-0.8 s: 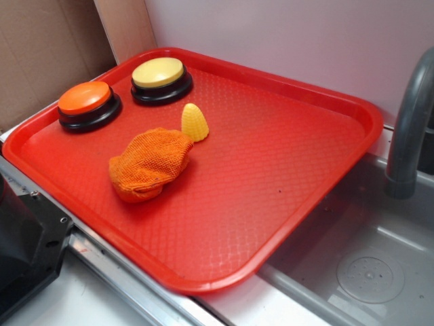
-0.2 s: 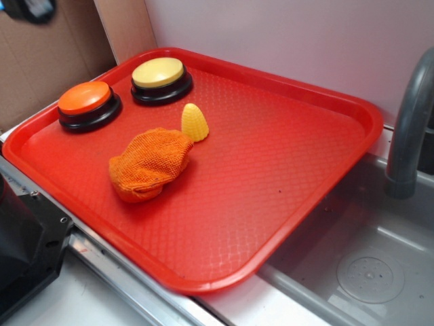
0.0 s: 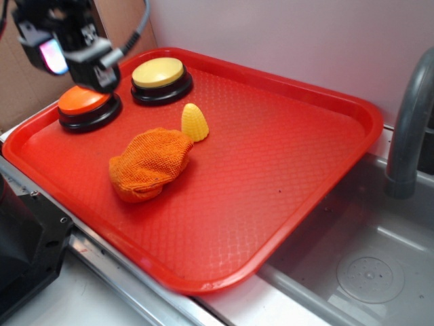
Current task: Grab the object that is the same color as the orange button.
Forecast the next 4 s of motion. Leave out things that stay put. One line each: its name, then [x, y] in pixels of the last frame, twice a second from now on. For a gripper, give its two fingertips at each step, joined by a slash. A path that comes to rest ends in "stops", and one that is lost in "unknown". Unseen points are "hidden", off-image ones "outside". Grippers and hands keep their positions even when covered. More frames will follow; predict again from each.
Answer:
orange cloth: [150, 164] [150, 164] [152, 164] [158, 165] [164, 166] [151, 140] [125, 95] [100, 51] [84, 24]
robot's right gripper: [61, 67]/[101, 78] [121, 129]/[156, 145] [115, 139]/[155, 153] [130, 181]/[178, 179] [153, 186]/[190, 194] [158, 165]/[178, 176] [118, 99]/[134, 107] [74, 38]/[90, 43] [92, 35]/[107, 40]

